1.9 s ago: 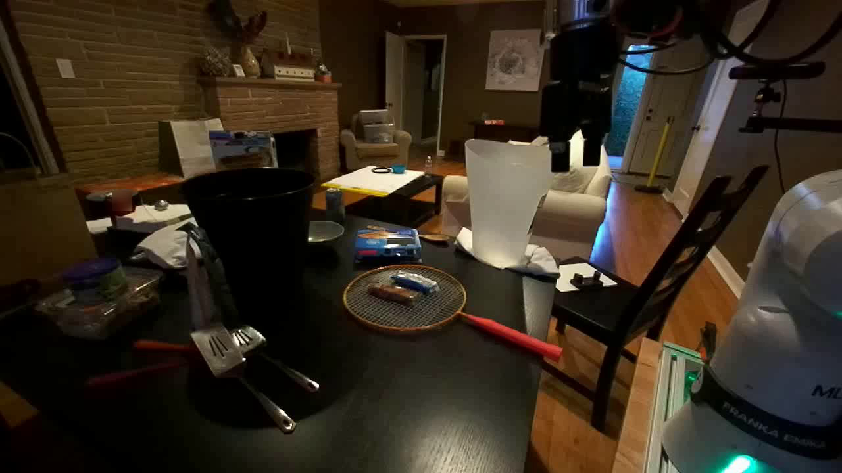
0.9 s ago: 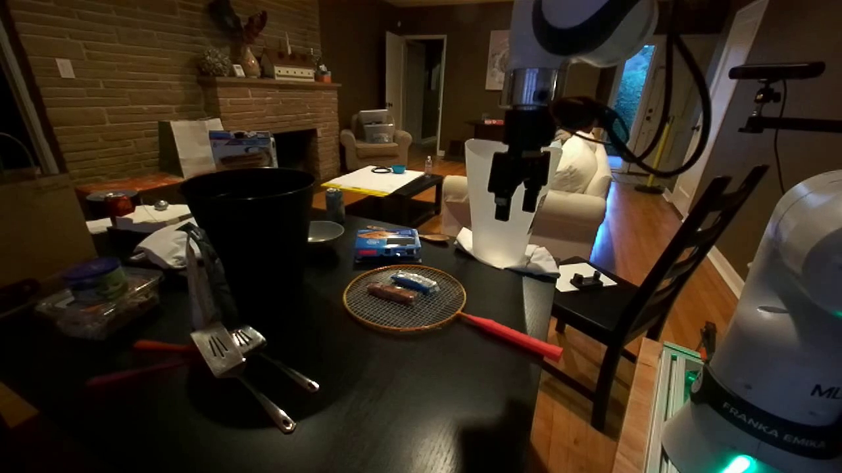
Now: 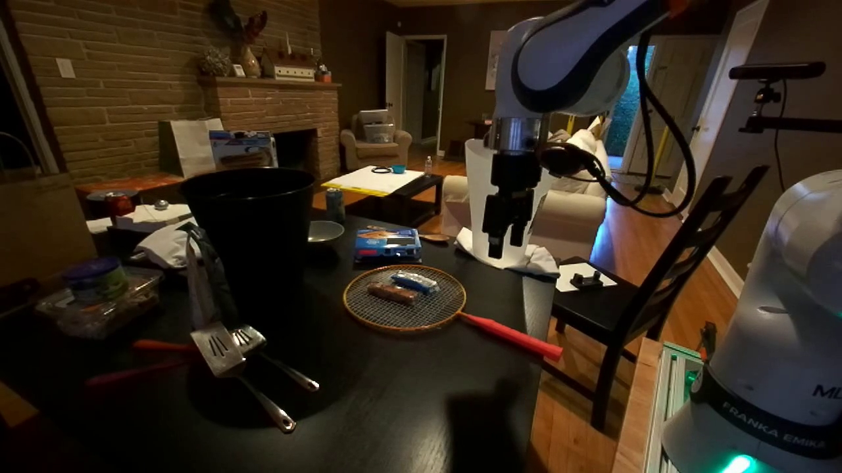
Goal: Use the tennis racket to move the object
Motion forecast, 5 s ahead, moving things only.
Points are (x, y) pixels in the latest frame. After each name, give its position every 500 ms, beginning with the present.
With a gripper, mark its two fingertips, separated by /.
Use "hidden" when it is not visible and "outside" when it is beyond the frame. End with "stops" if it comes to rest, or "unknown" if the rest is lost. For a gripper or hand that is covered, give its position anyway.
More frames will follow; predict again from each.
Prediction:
gripper: (516, 245)/(496, 256) (496, 273)/(487, 289) (494, 290)/(486, 308) (500, 297)/(490, 316) (481, 305)/(468, 322) (470, 308)/(458, 325) (466, 314)/(457, 328) (462, 315)/(457, 324) stops

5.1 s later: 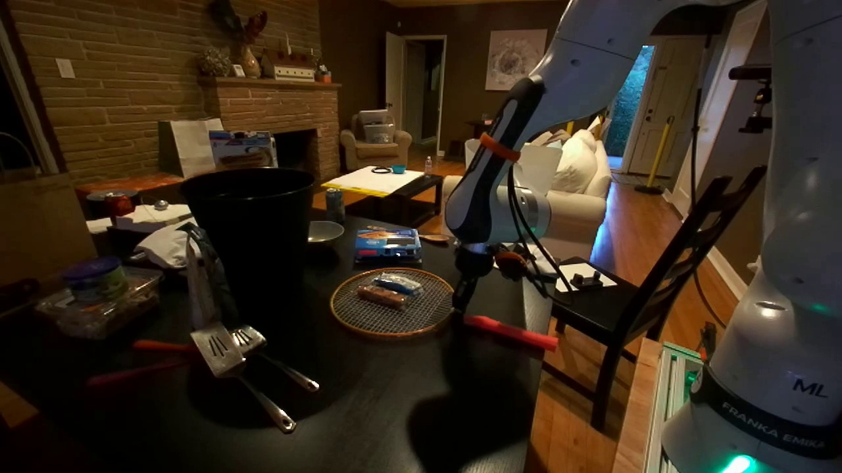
blue and white wrapped snack bar: (399, 284) (390, 284) (384, 284) (389, 283) (393, 282) (398, 282) (399, 282) (398, 282) (396, 281) (390, 279) (383, 276)

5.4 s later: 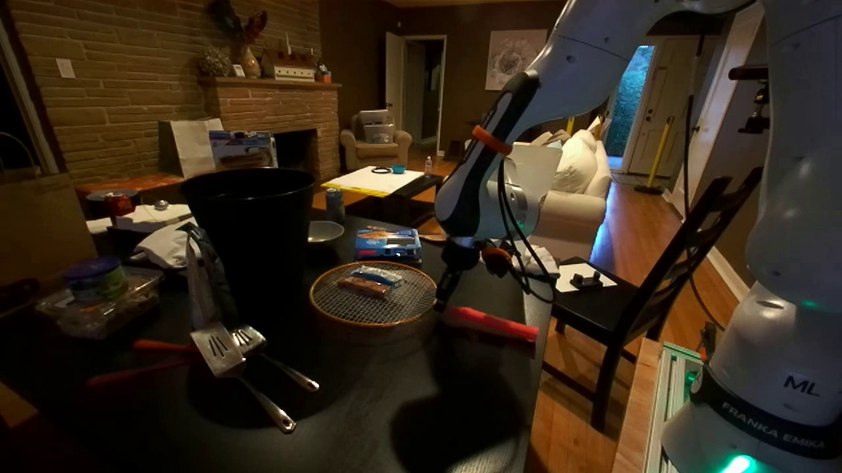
orange racket with red handle: (405, 301) (403, 292) (407, 281) (409, 274) (414, 262) (418, 250) (419, 236) (417, 222) (412, 210) (407, 201) (411, 199)
brown wrapped snack bar: (364, 286) (363, 275) (366, 266) (367, 261) (371, 249) (374, 237) (372, 224) (368, 210) (362, 197) (357, 187) (362, 186)
blue and white wrapped snack bar: (378, 275) (376, 265) (379, 257) (380, 252) (383, 241) (386, 230) (385, 217) (383, 204) (379, 190) (376, 181) (381, 181)
gripper: (441, 308)/(440, 310) (439, 299)/(438, 301) (443, 287)/(442, 290) (446, 278)/(445, 280) (449, 265)/(448, 267) (456, 252)/(455, 254) (459, 241)/(458, 243) (457, 227)/(456, 228) (450, 213)/(449, 215) (446, 205)/(445, 206) (449, 204)/(448, 206)

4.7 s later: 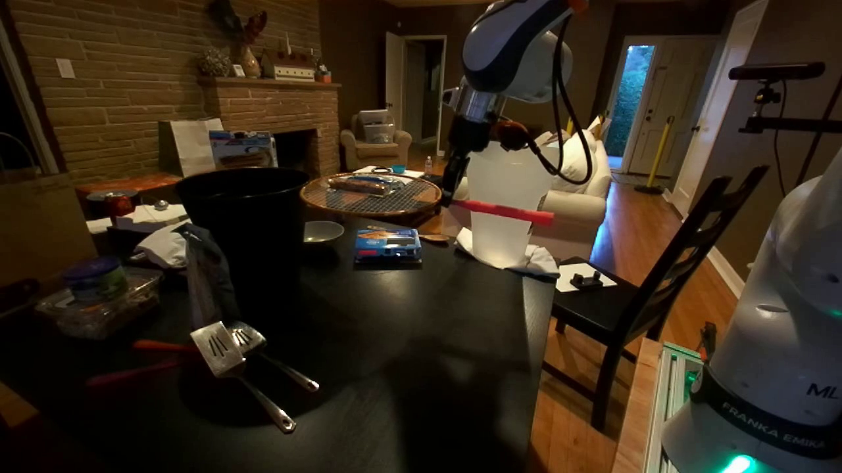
orange racket with red handle: (407, 198) (413, 199) (418, 192) (418, 182) (402, 173) (383, 166) (377, 162) (367, 161) (352, 159) (340, 153) (334, 147)
brown wrapped snack bar: (357, 185) (364, 186) (370, 178) (370, 168) (353, 159) (333, 153) (328, 149) (318, 149) (301, 151) (290, 149) (284, 148)
blue and white wrapped snack bar: (376, 180) (383, 181) (388, 173) (388, 164) (373, 156) (356, 149) (351, 146) (341, 145) (325, 144) (314, 139) (307, 135)
gripper: (446, 204)/(445, 205) (452, 204)/(451, 206) (457, 201)/(456, 202) (457, 189)/(456, 190) (442, 178)/(440, 179) (425, 175)/(423, 176) (424, 176)/(422, 177) (410, 166)/(409, 167) (393, 162)/(392, 163) (382, 155)/(381, 157) (374, 147)/(373, 149)

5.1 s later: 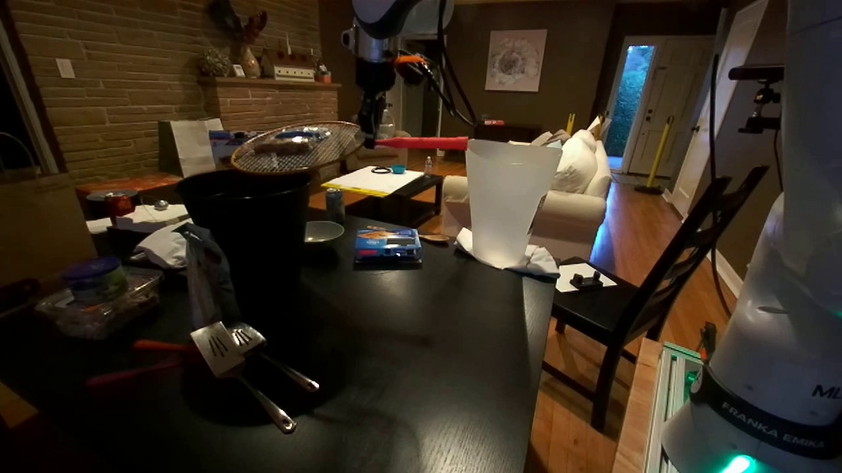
orange racket with red handle: (333, 146) (330, 143) (327, 139) (327, 136) (337, 132) (346, 132) (360, 146) (390, 174) (417, 205) (432, 229) (438, 253)
gripper: (373, 145)/(371, 147) (367, 141)/(366, 143) (364, 137)/(363, 139) (363, 131)/(362, 133) (375, 128)/(374, 130) (382, 128)/(381, 130) (398, 145)/(397, 146) (429, 176)/(428, 178) (458, 210)/(458, 211) (470, 228)/(470, 229) (483, 259)/(483, 261)

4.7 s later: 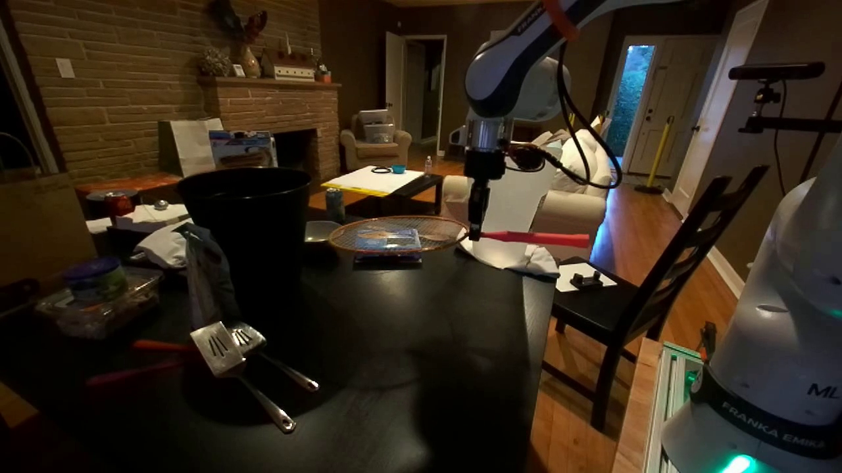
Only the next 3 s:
orange racket with red handle: (435, 236) (439, 261) (442, 285) (445, 308) (445, 311) stops
gripper: (476, 238)/(475, 239) (484, 269)/(483, 271) (484, 295)/(483, 297) (482, 309)/(482, 311) (481, 317)/(480, 320) (481, 312)/(476, 325) (468, 262)/(461, 281)

